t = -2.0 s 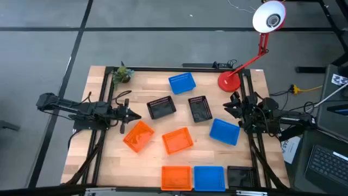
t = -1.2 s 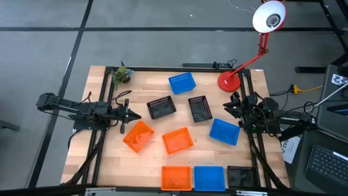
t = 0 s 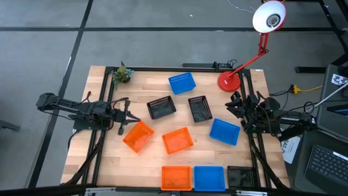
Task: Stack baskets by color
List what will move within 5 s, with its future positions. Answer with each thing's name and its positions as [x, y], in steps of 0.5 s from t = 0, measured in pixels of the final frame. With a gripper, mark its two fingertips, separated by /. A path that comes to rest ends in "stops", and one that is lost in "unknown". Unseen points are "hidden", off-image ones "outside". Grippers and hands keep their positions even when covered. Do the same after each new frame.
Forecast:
blue plastic basket: [225, 132] [225, 132] [225, 132] [225, 132] [225, 132] [225, 131] [221, 136] [215, 143] [214, 152] [214, 163] [215, 174]
robot's left gripper: [141, 121]/[141, 121] [137, 113]/[137, 114] [138, 106]/[138, 106] stops
robot's right gripper: [227, 108]/[226, 105] [234, 105]/[232, 102] [222, 105]/[223, 102] [225, 118]/[227, 115] [226, 124]/[228, 121] [227, 125]/[228, 122] [225, 126]/[225, 126] [217, 128]/[217, 128] [212, 162]/[212, 162] [212, 168]/[212, 168] [214, 167]/[214, 167]

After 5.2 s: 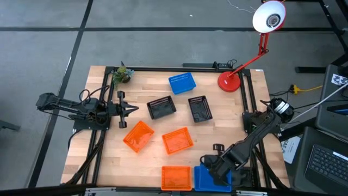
robot's right gripper: [213, 168]/[213, 168] [211, 168]/[211, 166] [211, 172]/[211, 170] [211, 173]/[211, 169] [211, 174]/[211, 169] [214, 174]/[213, 169] [215, 173]/[214, 168] [215, 175]/[214, 170] [214, 180]/[213, 176] [213, 176]/[212, 172] [211, 180]/[209, 177]

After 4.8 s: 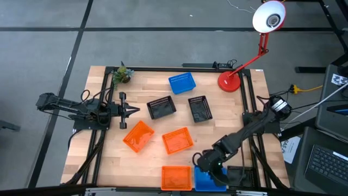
black plastic basket: [200, 109] [200, 109] [200, 109] [200, 109] [200, 109] [200, 109] [200, 109] [200, 109] [200, 108] [205, 114] [225, 132]
robot's right gripper: [212, 180]/[210, 176] [212, 177]/[211, 174] [202, 132]/[201, 129] [200, 121]/[200, 118] [198, 110]/[199, 107] [204, 106]/[206, 105] [205, 101]/[208, 99] [205, 103]/[208, 101] [203, 103]/[206, 101] [201, 104]/[201, 104] [220, 123]/[220, 123]

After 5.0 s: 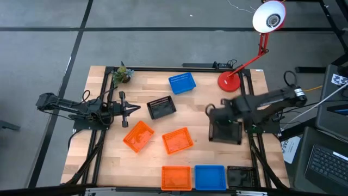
black plastic basket: [225, 132] [243, 161] [244, 173] [244, 176] [244, 178] [244, 179] [244, 179] [243, 179] stops
robot's right gripper: [220, 123]/[220, 123] [238, 151]/[238, 151] [238, 165]/[238, 165] [237, 167]/[237, 166] [240, 169]/[240, 167] [241, 171]/[241, 169] [240, 171]/[240, 169] [241, 173]/[240, 170] [239, 171]/[239, 166] [210, 135]/[212, 130] [204, 101]/[207, 98]

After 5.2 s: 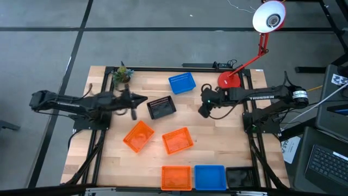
black plastic basket: [162, 107] [162, 107] [164, 108] [175, 114] [187, 116] [199, 119] [204, 120] stops
orange plastic basket: [178, 140] [178, 140] [178, 140] [178, 141] [179, 143] [179, 144] [179, 144] [179, 143] [178, 143] [174, 144] [176, 166]
robot's left gripper: [148, 97]/[149, 98] [161, 103]/[161, 106] [139, 103]/[140, 106] [172, 105]/[172, 108] [164, 110]/[164, 112] [182, 115]/[181, 118] [178, 126]/[178, 128] [180, 133]/[180, 136] [181, 133]/[181, 136] [178, 130]/[178, 130] [181, 157]/[181, 157]
robot's right gripper: [202, 104]/[205, 101] [212, 123]/[215, 119] [214, 129]/[216, 125] [213, 129]/[216, 125] [214, 131]/[216, 127] [213, 133]/[215, 129] [213, 134]/[214, 129] [215, 135]/[216, 130] [219, 141]/[220, 137] [226, 151]/[227, 146] [225, 151]/[226, 146]

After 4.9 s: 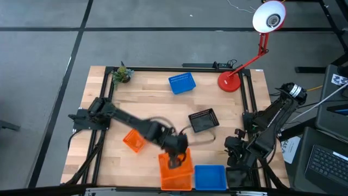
orange plastic basket: [176, 164] [176, 174] [173, 179] [174, 180] [176, 179] stops
robot's left gripper: [180, 152]/[180, 152] [180, 161]/[180, 161] [178, 167]/[178, 167] [180, 169]/[180, 170] [182, 168]/[182, 170] [181, 167]/[181, 171] [169, 154]/[169, 158] [143, 133]/[145, 136] [144, 131]/[146, 134] [149, 136]/[152, 139] [149, 140]/[151, 143]

